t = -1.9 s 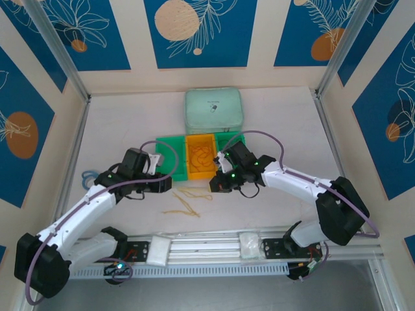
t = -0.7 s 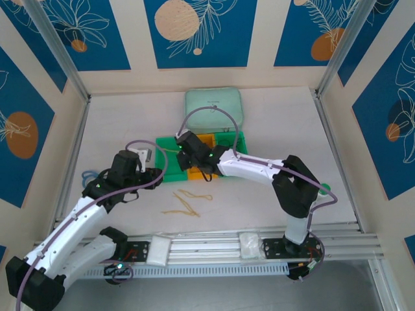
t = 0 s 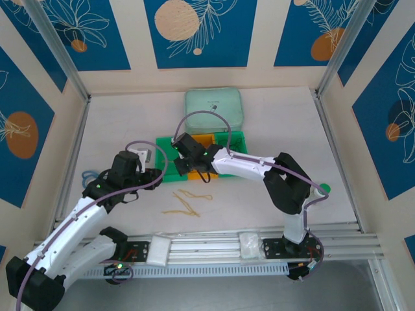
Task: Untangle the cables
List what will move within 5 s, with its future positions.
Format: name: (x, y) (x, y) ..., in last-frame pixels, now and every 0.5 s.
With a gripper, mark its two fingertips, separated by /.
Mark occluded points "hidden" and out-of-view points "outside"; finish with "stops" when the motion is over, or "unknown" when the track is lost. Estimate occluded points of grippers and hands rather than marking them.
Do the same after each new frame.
yellow cable: (174, 162) (175, 166) (202, 196) (204, 198) (204, 198) (204, 198) (204, 198) (204, 197) (199, 191) (189, 180) (177, 168)
robot's left gripper: (151, 174)/(160, 174) (151, 173)/(160, 173) (152, 172)/(161, 172) (171, 181)/(178, 184) (172, 182)/(179, 184) (170, 179)/(177, 182) (170, 179)/(177, 182) (169, 180)/(177, 182) (168, 179)/(175, 181) (158, 170)/(167, 172) (152, 169)/(162, 171)
robot's right gripper: (182, 163)/(182, 163) (191, 160)/(193, 159) (206, 155)/(206, 155) (211, 164)/(213, 164) (217, 199)/(220, 199) (216, 204)/(220, 204) (219, 204)/(223, 204) (216, 203)/(220, 203) (215, 201)/(215, 201) (194, 178)/(195, 178) (180, 167)/(181, 167)

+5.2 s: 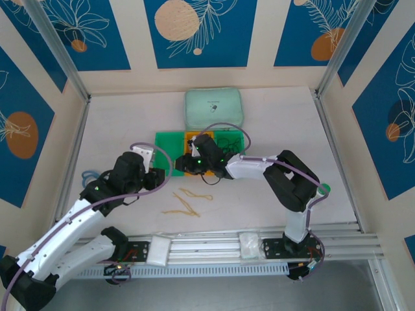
yellow cable: (195, 195) (195, 195) (195, 195) (195, 195) (195, 195) (195, 195) (191, 182) (179, 165) (170, 153) (167, 146) (167, 151)
robot's left gripper: (153, 170)/(162, 171) (157, 172)/(165, 174) (160, 176)/(169, 178) (159, 176)/(168, 179) (156, 175)/(165, 177) (155, 175)/(163, 177) (154, 174)/(162, 176) (152, 170)/(161, 172) (149, 171)/(159, 173) stops
robot's right gripper: (176, 166)/(181, 167) (185, 168)/(189, 167) (197, 200)/(200, 195) (194, 195)/(197, 190) (193, 196)/(196, 191) (195, 193)/(195, 192) (191, 184)/(191, 184) (178, 164)/(179, 164) (168, 152)/(168, 152) (165, 141)/(166, 141) (165, 143)/(168, 142)

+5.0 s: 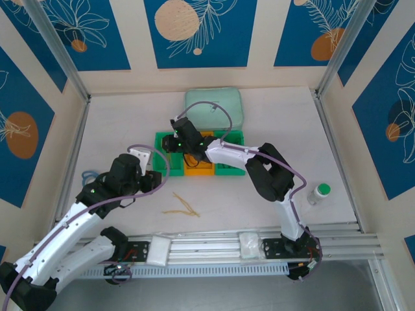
yellow cable: (185, 204) (185, 204) (185, 204) (185, 204) (185, 204) (185, 204) (185, 203) (184, 202) (184, 201) (187, 175) (191, 157)
yellow cable: (180, 213) (180, 213) (180, 213) (180, 213) (180, 213) (180, 213) (180, 212) (180, 212) (180, 211) (191, 198) (196, 186)
robot's left gripper: (149, 172)/(158, 174) (149, 174)/(158, 176) (153, 176)/(162, 178) (154, 176)/(163, 178) (154, 177)/(163, 179) (153, 177)/(163, 179) (152, 181)/(162, 183) (152, 181)/(162, 183) (152, 183)/(162, 185) (164, 178)/(172, 180) (180, 174)/(186, 179)
robot's right gripper: (165, 143)/(168, 142) (178, 150)/(181, 149) (204, 215)/(206, 213) (207, 221)/(209, 219) (200, 220)/(202, 217) (199, 220)/(202, 215) (198, 217)/(202, 212) (198, 217)/(202, 213) (198, 213)/(198, 213) (202, 192)/(202, 192) (207, 171)/(208, 171)

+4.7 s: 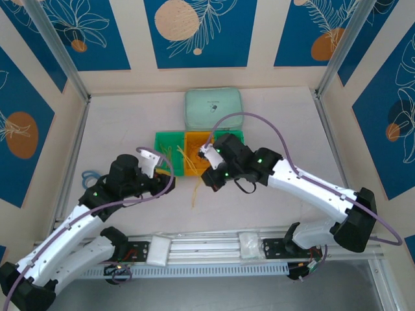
yellow cable: (189, 163) (193, 153) (192, 152) (191, 152) (190, 153) (190, 159) (194, 165) (203, 160) (211, 154) (215, 150) (214, 148)
yellow cable: (196, 191) (196, 183) (195, 180) (193, 179) (190, 175) (184, 166) (179, 162) (176, 159) (172, 156) (169, 157) (169, 159)
robot's left gripper: (170, 174)/(177, 178) (183, 175)/(188, 179) (186, 180)/(191, 184) (189, 181)/(192, 184) (190, 181)/(190, 181) (182, 174)/(182, 174) (176, 172)/(176, 172) (169, 172)/(170, 172) (170, 160)/(170, 160) (169, 156)/(172, 156) (175, 151)/(177, 151)
robot's right gripper: (204, 179)/(204, 179) (207, 169)/(207, 169) (205, 167)/(205, 167) (203, 167)/(203, 167) (203, 167)/(203, 167) (202, 172)/(202, 172) (204, 186)/(204, 186) (212, 185)/(212, 184) (222, 169)/(222, 169) (224, 164)/(224, 164) (224, 163)/(224, 163)

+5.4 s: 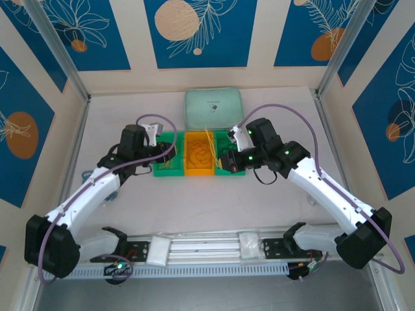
yellow cable: (213, 149) (195, 153) (180, 158) (178, 163) (177, 164) (173, 163) (169, 155) (172, 154) (174, 155) stops
robot's left gripper: (171, 149)/(175, 149) (175, 156)/(180, 155) (176, 157)/(180, 156) (176, 157)/(178, 156) (175, 156)/(175, 156) (172, 155)/(172, 154) (168, 150)/(168, 150) (174, 143)/(174, 143) (176, 149)/(176, 149) (176, 150)/(178, 150) (164, 137)/(168, 137)
robot's right gripper: (220, 164)/(220, 164) (204, 174)/(204, 174) (191, 174)/(191, 174) (188, 176)/(188, 176) (186, 177)/(187, 177) (187, 173)/(187, 173) (208, 166)/(209, 166) (213, 167)/(214, 167) stops

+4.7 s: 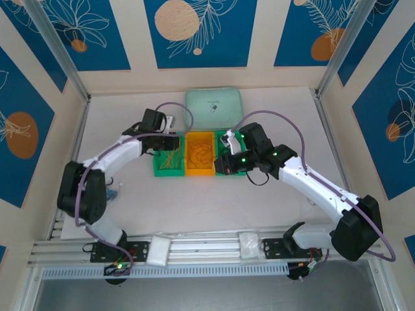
robot's left gripper: (174, 143)/(177, 143) (147, 143)/(158, 143) (123, 145)/(148, 146) (115, 151)/(138, 150) (123, 150)/(146, 151) (125, 146)/(147, 148) stops
robot's right gripper: (214, 168)/(214, 168) (219, 165)/(219, 165) (247, 155)/(250, 156) (255, 156)/(259, 157) (263, 151)/(267, 152) (278, 148)/(285, 149) (279, 147)/(286, 148) (274, 149)/(281, 149) (265, 142)/(279, 142) (260, 143)/(281, 142) (261, 143)/(281, 142)

